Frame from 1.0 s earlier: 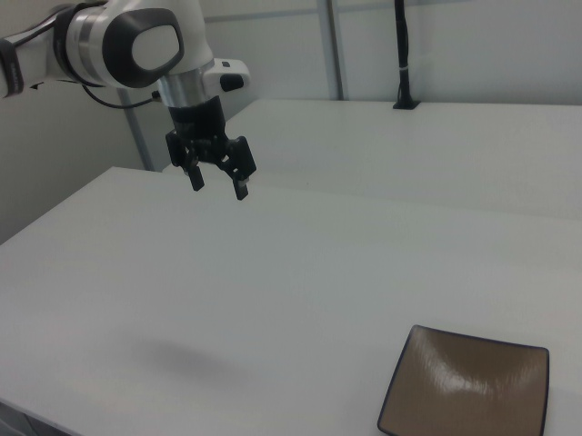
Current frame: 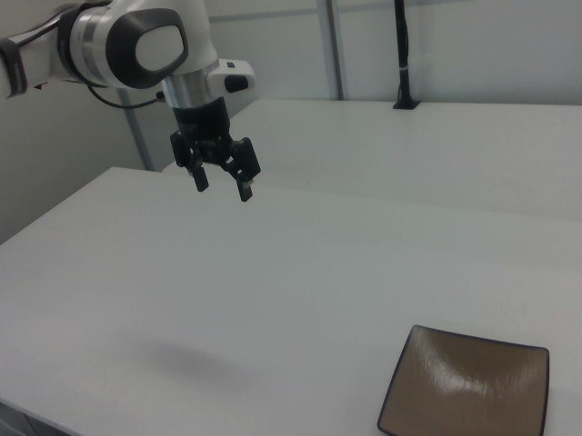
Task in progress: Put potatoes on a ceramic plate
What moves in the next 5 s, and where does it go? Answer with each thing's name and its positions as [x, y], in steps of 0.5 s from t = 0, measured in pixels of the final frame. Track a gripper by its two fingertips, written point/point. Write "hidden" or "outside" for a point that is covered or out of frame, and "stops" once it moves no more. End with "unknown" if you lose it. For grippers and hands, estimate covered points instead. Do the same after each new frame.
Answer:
gripper: [247, 199]/[207, 190] [261, 208]/[217, 201] [301, 253]/[244, 256] [377, 327]/[311, 341] [432, 418]/outside outside outside outside outside outside outside

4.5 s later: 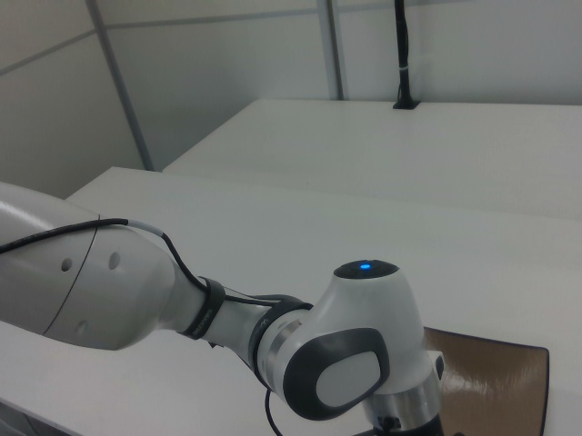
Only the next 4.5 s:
yellow potato: hidden hidden [425, 434] [422, 405] [428, 400] [434, 397] [456, 394] [481, 391] [474, 392] [460, 395]
gripper: outside outside outside [448, 415]/[403, 412] [458, 407]/[395, 398] [444, 388]/[383, 371] [391, 329]/[341, 309] [310, 263]/[270, 249] [239, 218]/[203, 210] [224, 212]/[187, 205]

